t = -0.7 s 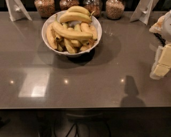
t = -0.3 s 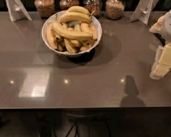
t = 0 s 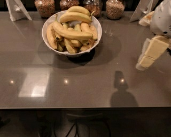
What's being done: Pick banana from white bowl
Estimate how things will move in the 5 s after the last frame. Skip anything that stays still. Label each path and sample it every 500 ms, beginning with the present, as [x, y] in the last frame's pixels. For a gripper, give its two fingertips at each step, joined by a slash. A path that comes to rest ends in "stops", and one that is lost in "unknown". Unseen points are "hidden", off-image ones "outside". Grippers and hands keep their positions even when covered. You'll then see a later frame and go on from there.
robot gripper: [139, 23]/[139, 68] [119, 12]/[116, 53] [108, 7]/[102, 45] [100, 5]/[95, 42] [92, 3]/[89, 43] [84, 6]/[83, 42] [77, 9]/[77, 41] [74, 20]/[75, 40] [72, 26]/[73, 43] [69, 29]/[72, 43] [68, 29]/[71, 41]

